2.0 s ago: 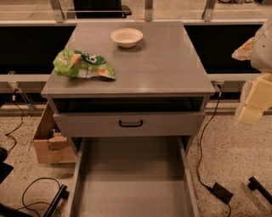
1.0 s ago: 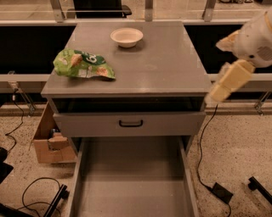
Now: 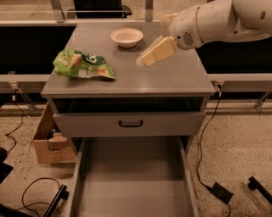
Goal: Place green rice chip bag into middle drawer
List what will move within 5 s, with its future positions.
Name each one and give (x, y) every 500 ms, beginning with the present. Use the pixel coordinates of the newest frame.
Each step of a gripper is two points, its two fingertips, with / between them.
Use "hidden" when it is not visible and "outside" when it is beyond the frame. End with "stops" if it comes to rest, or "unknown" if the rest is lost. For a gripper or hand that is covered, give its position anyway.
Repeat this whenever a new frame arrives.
robot gripper: (139, 63)/(160, 20) (121, 63)/(140, 23) (103, 63)/(119, 25) (89, 66)/(102, 30) (80, 73)/(94, 40) (78, 66)/(87, 44) (76, 52)/(77, 47) (75, 56)/(79, 44) (73, 67)/(88, 36) (78, 74)/(96, 37) (80, 79)/(95, 45)

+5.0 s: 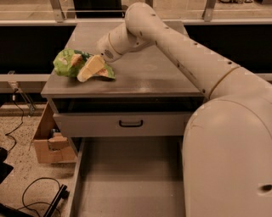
green rice chip bag: (82, 65) (81, 65) (80, 66) (83, 65) (93, 60) (105, 76) (115, 111) (115, 144) (115, 157) (115, 167) (115, 175)
robot gripper: (80, 79)/(95, 45) (79, 74)/(87, 54) (79, 71)/(84, 58) (82, 68)/(87, 56) (93, 64)/(99, 50) (106, 80)/(112, 64) (115, 115)/(122, 98) (115, 146)/(123, 132) (115, 159)/(123, 146) (115, 168)/(123, 157) (114, 175)/(122, 166)

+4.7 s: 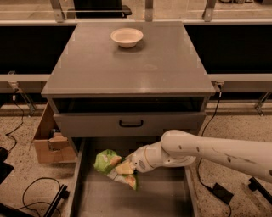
green rice chip bag: (116, 169) (115, 179) (115, 183) (114, 183) (114, 187) (114, 192) (114, 197) stops
robot gripper: (116, 169)/(124, 159) (113, 178)/(121, 169) (113, 182)/(121, 173) (113, 182)/(120, 173) (111, 185)/(121, 174) (108, 190)/(122, 174) (105, 195)/(123, 175) (112, 191)/(131, 169) (126, 180)/(146, 155) (141, 177)/(162, 146) (156, 192)/(177, 150)

